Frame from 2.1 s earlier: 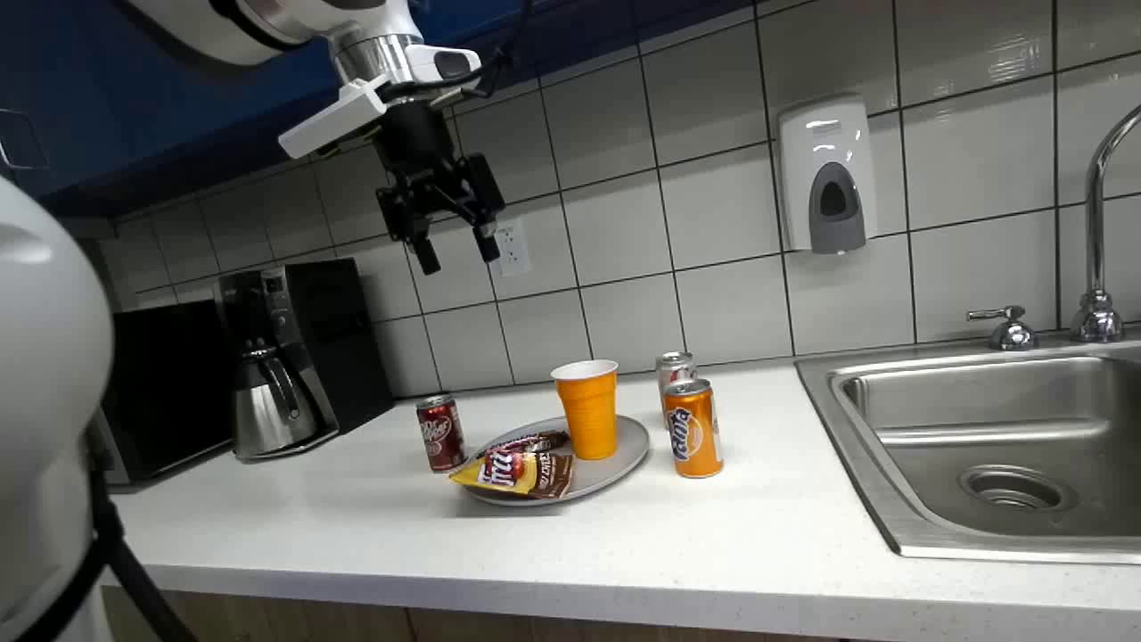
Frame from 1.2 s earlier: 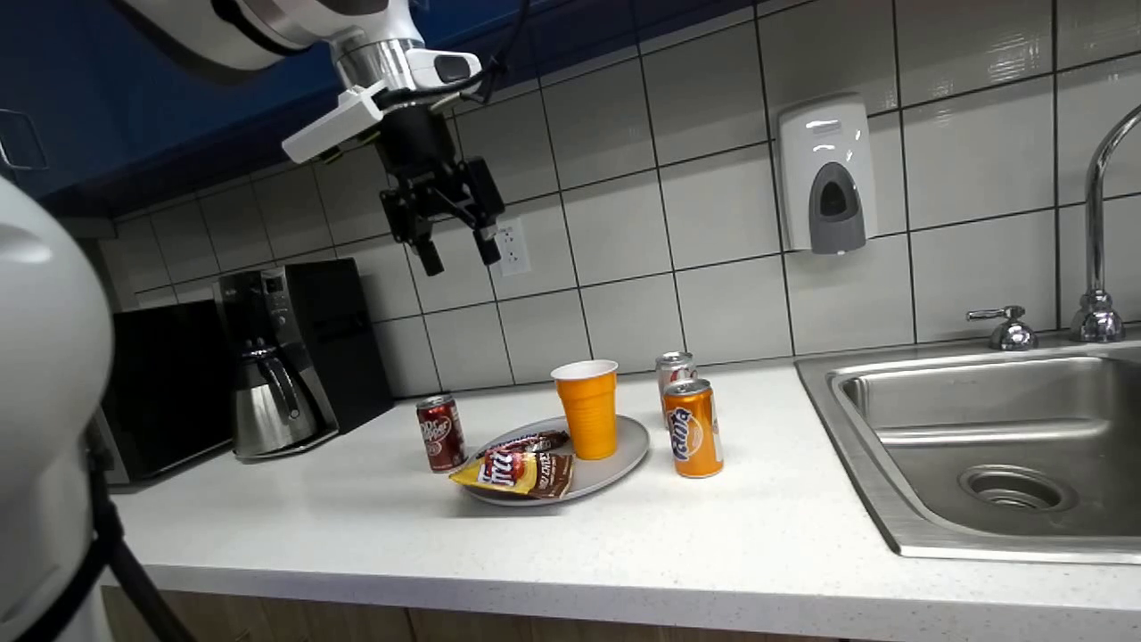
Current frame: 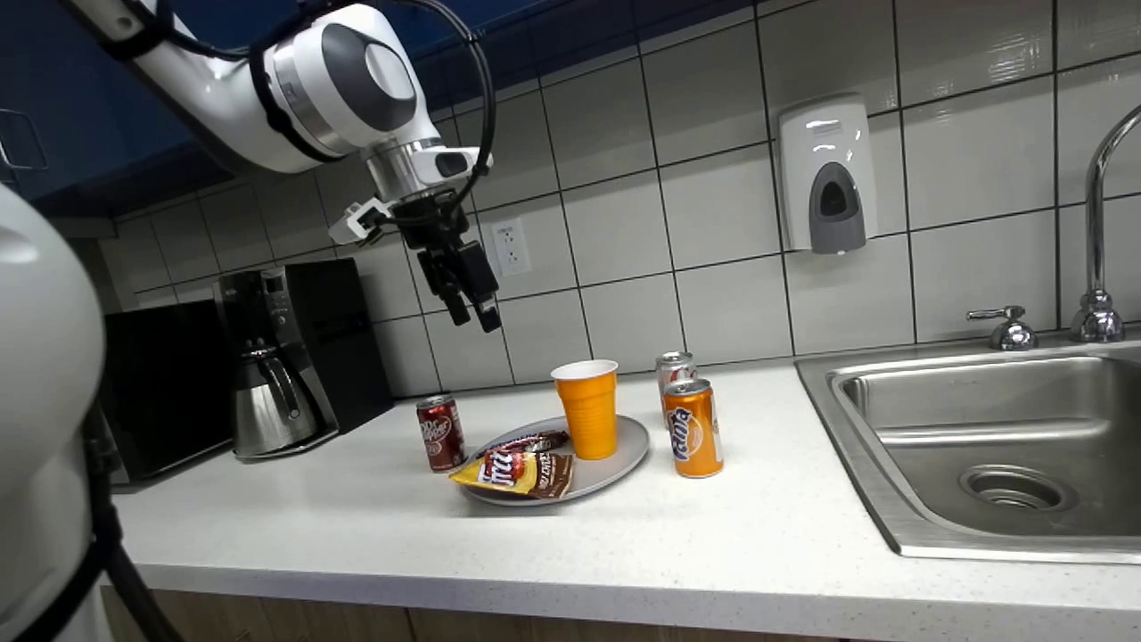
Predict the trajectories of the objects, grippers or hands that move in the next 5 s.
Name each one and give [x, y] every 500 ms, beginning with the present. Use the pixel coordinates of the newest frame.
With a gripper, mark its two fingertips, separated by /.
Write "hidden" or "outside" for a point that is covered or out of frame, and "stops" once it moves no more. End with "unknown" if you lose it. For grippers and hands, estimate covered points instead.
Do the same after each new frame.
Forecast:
gripper: [495, 327]/[463, 322] [504, 353]/[479, 343] [514, 373]/[496, 361] [523, 394]/[506, 379] [519, 414]/[503, 398] [512, 436]/[499, 417] [516, 445]/[507, 424] [513, 448]/[507, 426] [511, 455]/[507, 432] [515, 459]/[513, 441] [516, 457]/[515, 452]

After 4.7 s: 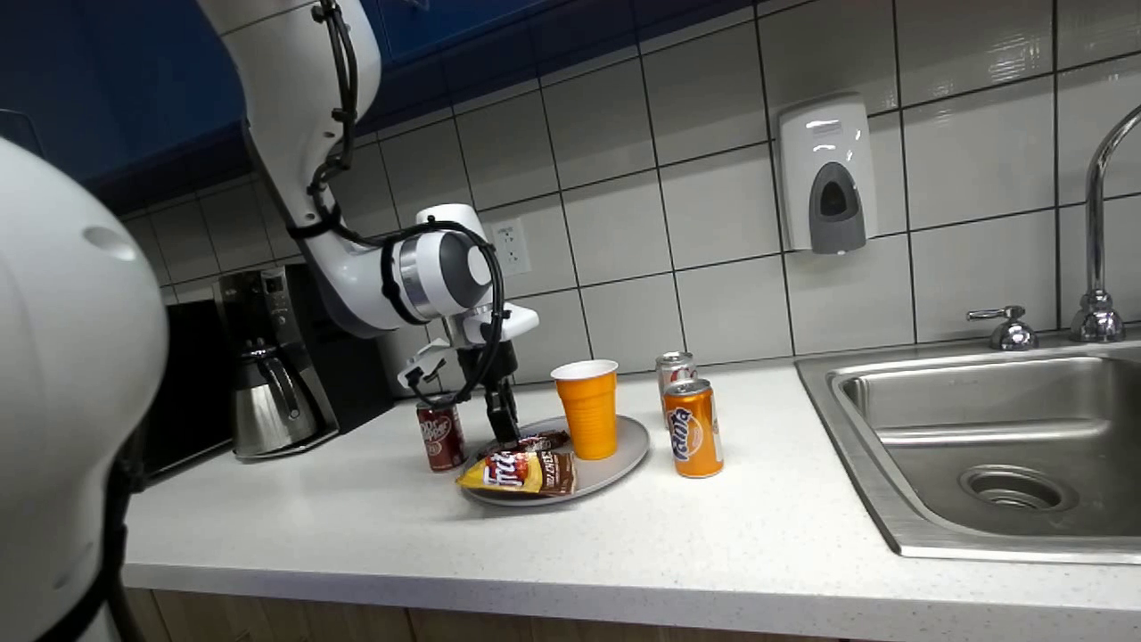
brown candy bar: [522, 446] [522, 442] [517, 421] [520, 397] [533, 385] [544, 382] [553, 384] [557, 395] [560, 401] stops
gripper: [516, 459]/[514, 447] [516, 456]/[515, 450] [511, 432]/[510, 427] [517, 405]/[515, 402] [534, 393]/[530, 390] [546, 388]/[542, 386] [552, 390]/[547, 388] [556, 401]/[551, 399] [561, 400]/[546, 394] [563, 379]/[540, 371] [557, 364]/[534, 357]

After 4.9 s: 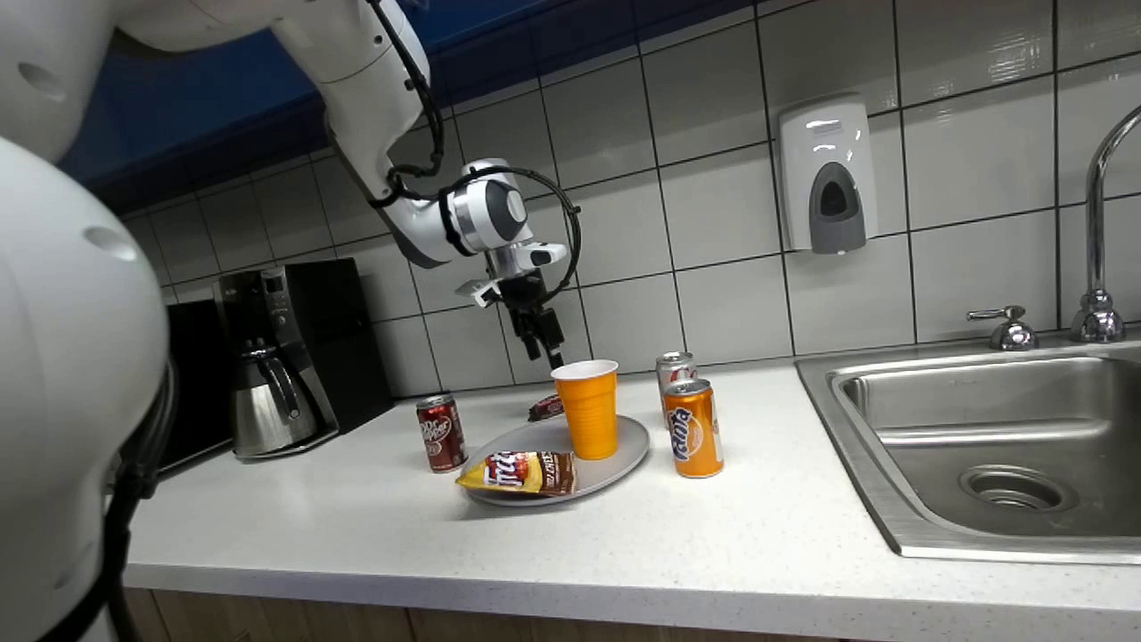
gripper: [558, 366]/[535, 358] [552, 354]/[530, 347] [547, 350]/[527, 344] [550, 349]/[529, 343] [563, 351]/[543, 343] [565, 351]/[544, 343] [572, 357]/[550, 349] [582, 364]/[558, 357] [587, 371]/[563, 364] [585, 380]/[572, 376] [576, 375]/[575, 375]

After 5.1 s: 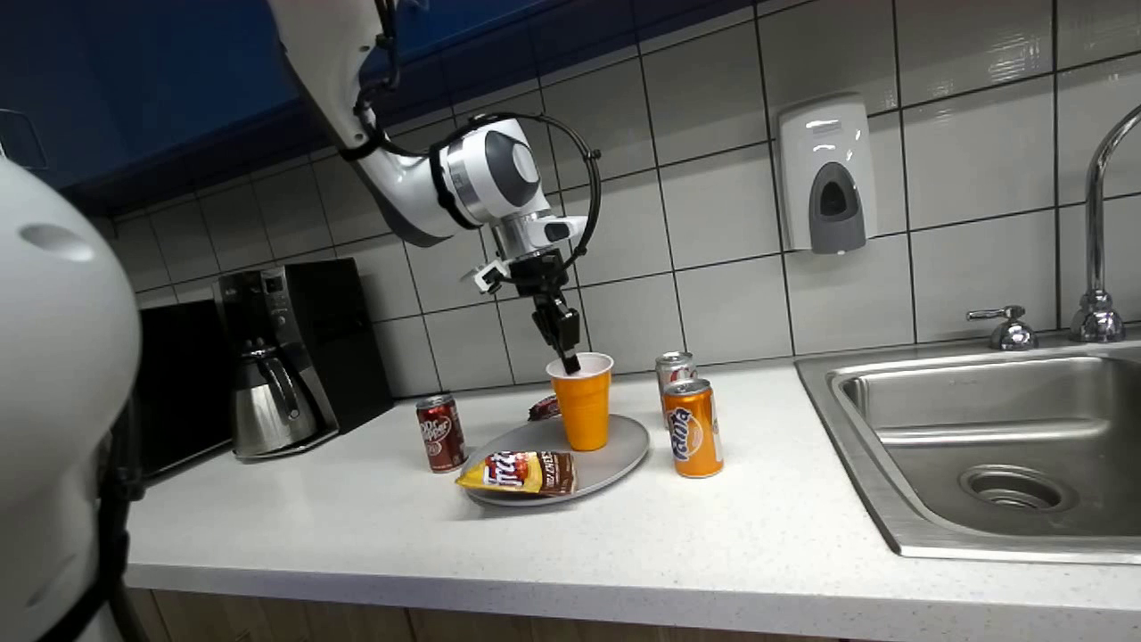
orange plastic cup: [583, 399] [580, 379] [585, 360] [596, 350] [610, 357] [617, 364] [625, 372] stops
gripper: [574, 371]/[572, 371] [569, 351]/[568, 351] [574, 333]/[573, 333] [584, 325]/[583, 324] [599, 333]/[597, 333] [610, 343]/[608, 343] [619, 342]/[608, 340] [616, 331]/[591, 329] [601, 319]/[575, 317] [585, 325]/[562, 322] [567, 342]/[548, 336]

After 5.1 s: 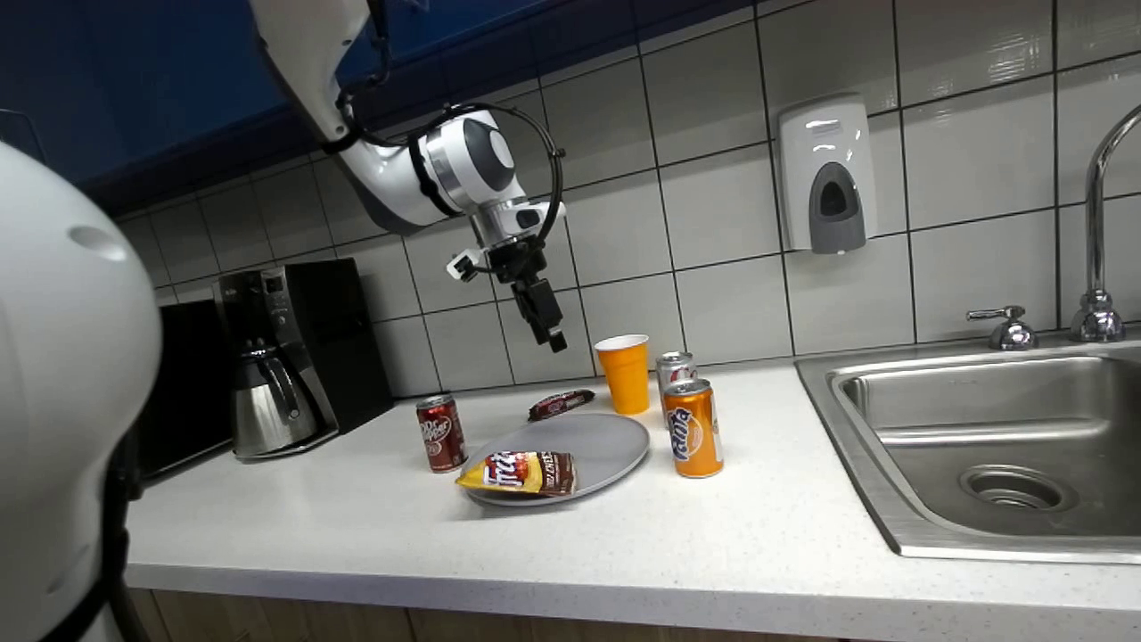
Fritos chip bag: [521, 473] [521, 473] [521, 473] [521, 473] [521, 473] [521, 473] [521, 473] [521, 472] [521, 471] [522, 469] [527, 446]
gripper: [562, 348]/[544, 342] [551, 371]/[538, 361] [527, 390]/[518, 376] [506, 428]/[504, 408] [513, 459]/[514, 434] [518, 457]/[518, 431] [521, 467]/[520, 440] [526, 471]/[524, 450] [529, 467]/[528, 463] [529, 463]/[529, 462] [534, 440]/[534, 440]

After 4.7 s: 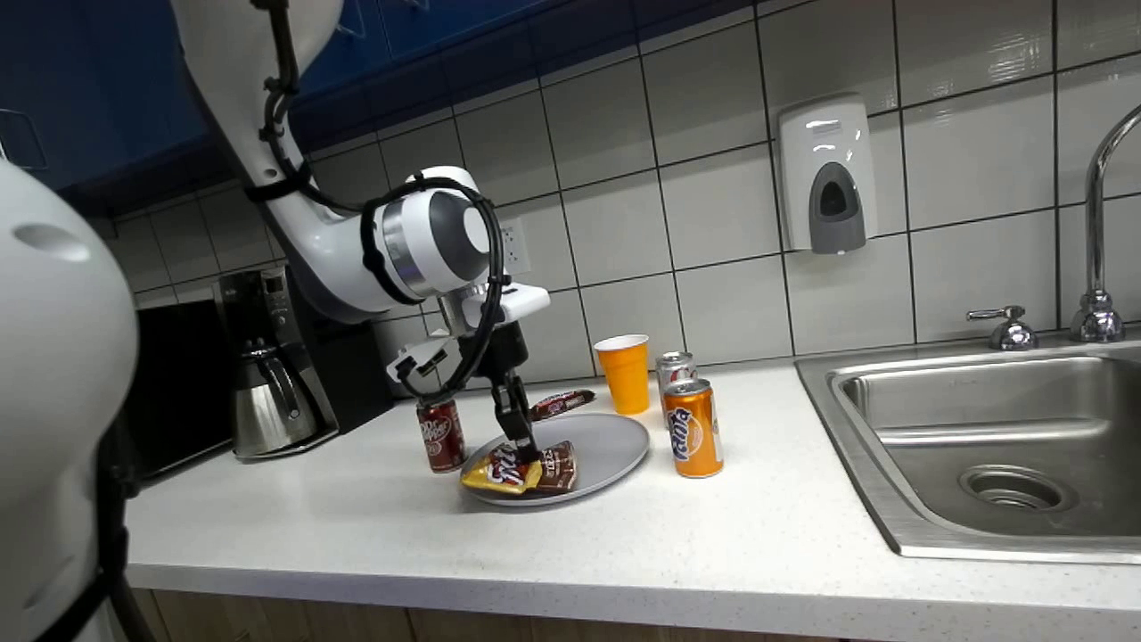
Fritos chip bag: [522, 469] [530, 435] [532, 406] [529, 389] [521, 389] [513, 395] [508, 398] [504, 399] stops
gripper: [530, 459]/[530, 459] [536, 428]/[536, 428] [540, 391]/[540, 391] [534, 384]/[534, 384] [522, 383]/[522, 382] [516, 393]/[516, 393] [509, 388]/[509, 388] [506, 395]/[505, 395] [501, 396]/[497, 396] [507, 389]/[489, 390] [509, 371]/[485, 372]

